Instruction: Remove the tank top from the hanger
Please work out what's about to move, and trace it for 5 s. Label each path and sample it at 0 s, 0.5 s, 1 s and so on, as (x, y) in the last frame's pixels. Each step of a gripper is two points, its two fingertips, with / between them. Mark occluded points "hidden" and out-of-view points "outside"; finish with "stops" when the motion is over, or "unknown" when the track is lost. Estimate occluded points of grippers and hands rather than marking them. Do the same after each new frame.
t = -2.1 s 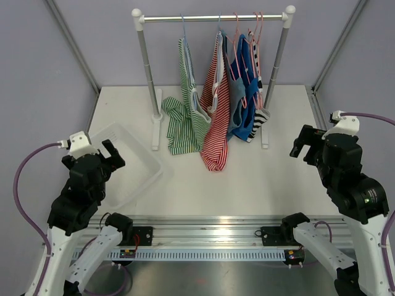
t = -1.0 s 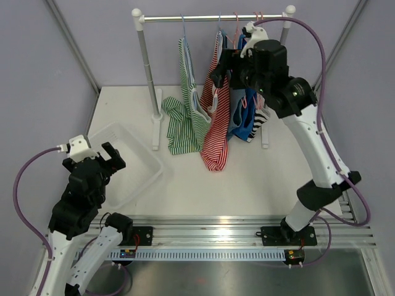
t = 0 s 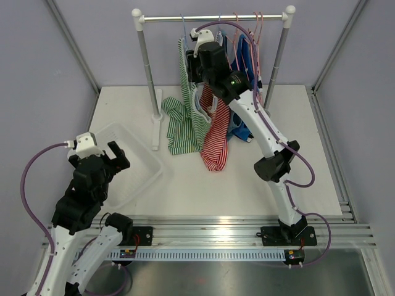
green striped tank top: (186, 111) (188, 110) (189, 101) (202, 115) (222, 150) (230, 165) (231, 168) (231, 168) (231, 169) (228, 169) (221, 171)
light blue hanger: (191, 65) (193, 65) (200, 55) (209, 79) (243, 118) (256, 143) (257, 147) (256, 146) (254, 147) (252, 148) (236, 135)
robot's left gripper: (98, 159)/(122, 150) (100, 159)/(124, 150) (100, 159)/(124, 150) (97, 148)/(122, 141) (150, 112)/(171, 116) (198, 114)/(222, 124) (211, 116)/(222, 121) (212, 114)/(225, 120) (219, 119)/(224, 121) (201, 115)/(201, 115) (183, 129)/(183, 129)
robot's right gripper: (188, 71)/(195, 69) (193, 66)/(194, 66) (200, 55)/(200, 55) (213, 84)/(213, 84) (251, 125)/(251, 125) (262, 148)/(263, 148) (260, 148)/(260, 148) (260, 148)/(260, 148) (259, 149)/(259, 149) (258, 155)/(258, 155) (260, 160)/(260, 160)

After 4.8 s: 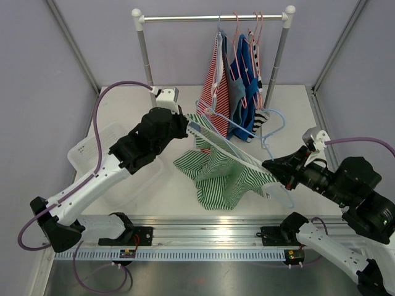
green striped tank top: (222, 169) (218, 176) (215, 182) (214, 193) (214, 194) (214, 194) (214, 194) (214, 194) (214, 194) (214, 195) (210, 197)
light blue hanger: (248, 148) (213, 109) (204, 76) (204, 84) (196, 63) (200, 53) (197, 58) (195, 62) stops
robot's left gripper: (186, 119)/(186, 119) (191, 160)/(191, 160) (187, 189)/(188, 190) (165, 171)/(187, 178) (145, 170)/(168, 176) (144, 171)/(167, 178) (145, 171)/(168, 178) (145, 171)/(168, 178) (159, 163)/(182, 169) (198, 172)/(218, 182) (205, 189)/(218, 197)
robot's right gripper: (263, 162)/(263, 161) (227, 129)/(227, 129) (214, 94)/(214, 93) (208, 100)/(208, 100) (195, 68)/(195, 68) (201, 58)/(201, 58) (197, 61)/(197, 61) (184, 63)/(203, 62) (202, 68)/(228, 63) (246, 133)/(268, 122) (233, 151)/(253, 139)

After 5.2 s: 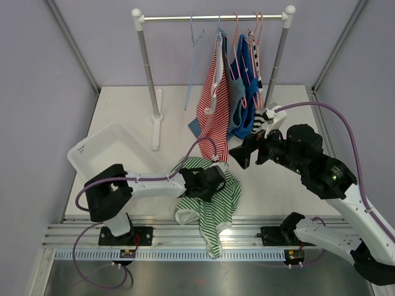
green striped tank top: (209, 199) (181, 174) (136, 142) (118, 157) (118, 166) stops
light blue hanger: (218, 63) (218, 63) (218, 63) (218, 63) (218, 63) (218, 63) (218, 63) (217, 62) (215, 61) (217, 65) (221, 72)
robot's left gripper: (209, 195)/(209, 195) (183, 165)/(183, 165) (121, 135)/(121, 134) (109, 141)/(109, 141) (96, 158)/(115, 149) (92, 137)/(116, 126) (111, 154)/(134, 148) (115, 152)/(138, 147) stops
robot's right gripper: (230, 151)/(249, 139) (231, 148)/(250, 137) (240, 145)/(259, 133) (239, 142)/(258, 128) (229, 122)/(252, 115) (216, 83)/(241, 80) (215, 66)/(230, 64) (220, 64)/(221, 64) (218, 61)/(219, 61) (223, 52)/(223, 52) (225, 65)/(225, 65)

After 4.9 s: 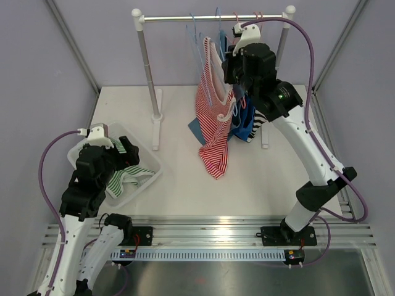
red striped tank top: (214, 110) (219, 114) (229, 135) (235, 157) (234, 160) (224, 159) (218, 162) (217, 168) (219, 172) (219, 173) (219, 177)
light blue hanger: (221, 71) (225, 76) (239, 111) (245, 137) (245, 146) (237, 151) (228, 152) (221, 141) (214, 112) (214, 99) (220, 96)
robot's left gripper: (114, 152)/(137, 147) (117, 149)/(140, 146) (146, 120)/(167, 125) (195, 111)/(217, 120) (203, 116)/(203, 116) (177, 115)/(178, 115) (167, 120)/(167, 120) (176, 139)/(176, 139) (185, 154)/(185, 154) (202, 178)/(202, 178) (187, 177)/(191, 179)
robot's right gripper: (224, 64)/(225, 64) (231, 77)/(231, 77) (249, 112)/(250, 112) (249, 138)/(249, 138) (252, 141)/(252, 141) (245, 151)/(246, 151) (249, 158)/(249, 158) (236, 152)/(237, 152) (239, 128)/(239, 128) (230, 124)/(230, 124) (246, 104)/(246, 104)

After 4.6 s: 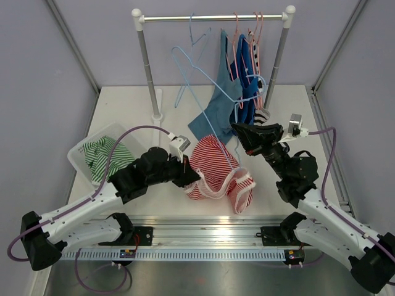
red striped tank top: (219, 174) (219, 178) (220, 183) (220, 184) (220, 184) (220, 184) (220, 184) (219, 185) (212, 177) (176, 153) (130, 148)
light blue hanger: (216, 101) (221, 94) (226, 87) (219, 68) (210, 53) (206, 61) stops
robot's left gripper: (200, 176)/(200, 176) (180, 175)/(194, 181) (143, 160)/(166, 166) (138, 163)/(161, 169) (139, 163)/(162, 169) (144, 164)/(167, 170) (186, 165)/(207, 173) (215, 176)/(233, 186) (213, 181)/(214, 181) (166, 133)/(167, 133) (114, 135)/(114, 135)
robot's right gripper: (234, 122)/(234, 122) (247, 105)/(247, 105) (235, 90)/(235, 90) (222, 67)/(222, 67) (211, 56)/(212, 56) (204, 66)/(214, 64) (243, 73)/(270, 69) (247, 122)/(270, 112) (247, 124)/(270, 114) (249, 125)/(271, 115) (239, 121)/(260, 111)

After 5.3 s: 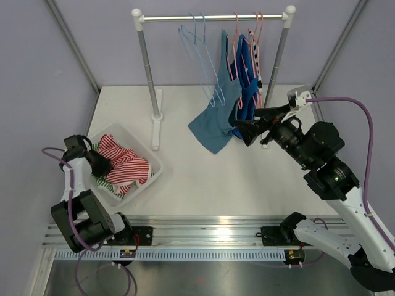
teal tank top: (219, 108) (219, 108) (219, 108) (218, 108) (217, 108) (217, 106) (221, 110) (232, 138) (239, 159) (239, 169) (227, 170)
pink hanger: (235, 62) (235, 62) (235, 62) (234, 62) (231, 62) (229, 60) (235, 66) (245, 107) (250, 134) (251, 150) (243, 160)
robot's left gripper: (113, 168)/(113, 168) (97, 163)/(109, 145) (104, 148)/(126, 140) (115, 155)/(137, 150) (117, 155)/(139, 150) (117, 155)/(139, 150) (120, 155)/(141, 151) (143, 131)/(164, 132) (197, 121)/(219, 132) (214, 124)/(215, 124) (169, 127)/(169, 127)
robot's right gripper: (235, 120)/(255, 110) (233, 106)/(256, 101) (232, 67)/(257, 65) (227, 64)/(242, 62) (232, 65)/(232, 65) (230, 62)/(230, 62) (237, 69)/(237, 69) (252, 114)/(252, 114) (262, 149)/(262, 149) (258, 157)/(258, 157) (255, 164)/(255, 164)

